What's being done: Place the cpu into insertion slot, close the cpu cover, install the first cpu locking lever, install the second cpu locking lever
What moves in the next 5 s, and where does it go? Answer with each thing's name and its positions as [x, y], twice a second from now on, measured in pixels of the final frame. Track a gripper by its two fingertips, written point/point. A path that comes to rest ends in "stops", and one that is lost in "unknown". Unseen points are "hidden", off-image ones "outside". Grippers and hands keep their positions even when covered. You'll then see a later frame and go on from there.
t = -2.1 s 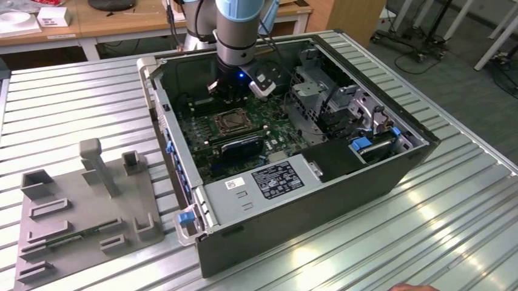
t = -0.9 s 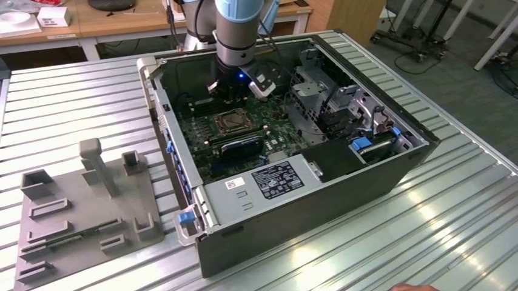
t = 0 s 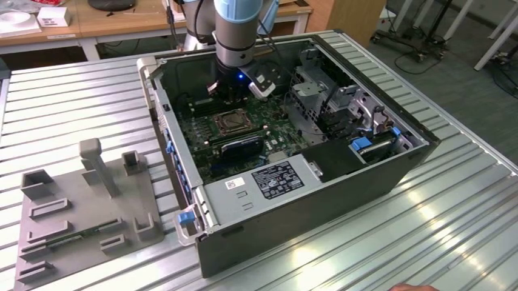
gripper: [233, 109]/[233, 109] [233, 109]/[233, 109] [233, 107]/[233, 107] [233, 105]/[233, 105] [233, 105]/[233, 105] [233, 103]/[233, 103] [233, 99]/[233, 99] [233, 95]/[233, 95] stops

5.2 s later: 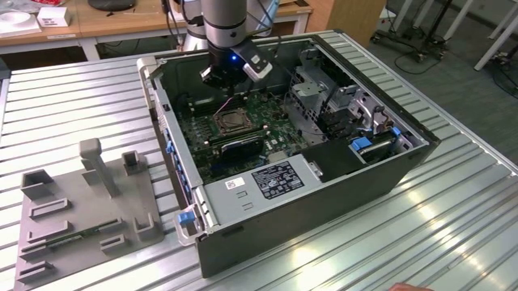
gripper: [231, 94]/[231, 94] [230, 96]/[230, 96] [227, 97]/[227, 97] [222, 99]/[222, 99] stops

